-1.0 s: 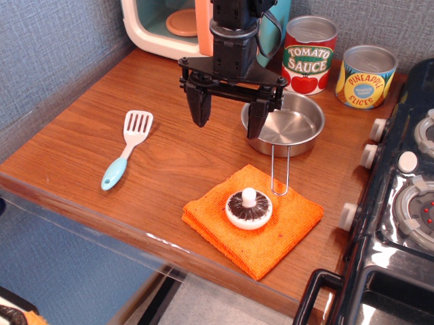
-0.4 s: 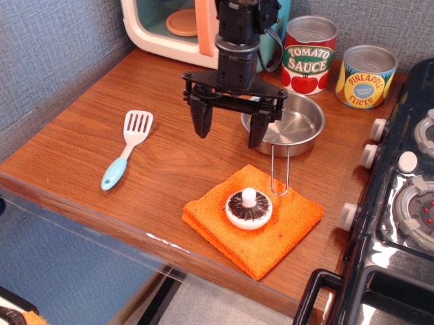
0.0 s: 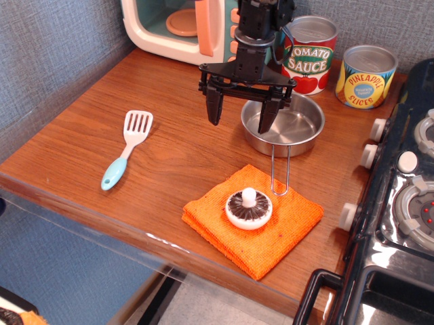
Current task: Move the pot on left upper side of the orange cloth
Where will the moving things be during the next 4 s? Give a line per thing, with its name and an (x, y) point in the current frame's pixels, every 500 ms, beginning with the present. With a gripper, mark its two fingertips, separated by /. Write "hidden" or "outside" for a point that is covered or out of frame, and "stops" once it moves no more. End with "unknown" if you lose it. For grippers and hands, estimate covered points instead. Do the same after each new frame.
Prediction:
steel pot with wire handle: (283, 126) (283, 126) (284, 128) (296, 120) (312, 101) (224, 104) (203, 115) stops
black robot gripper: (214, 124)/(262, 133) (220, 130)/(262, 136) (233, 138)/(255, 136) (249, 126)/(264, 122) (267, 106)/(281, 102) (182, 112)/(193, 106) (163, 125)/(174, 119) (165, 125)/(185, 120) (161, 101)/(210, 102)

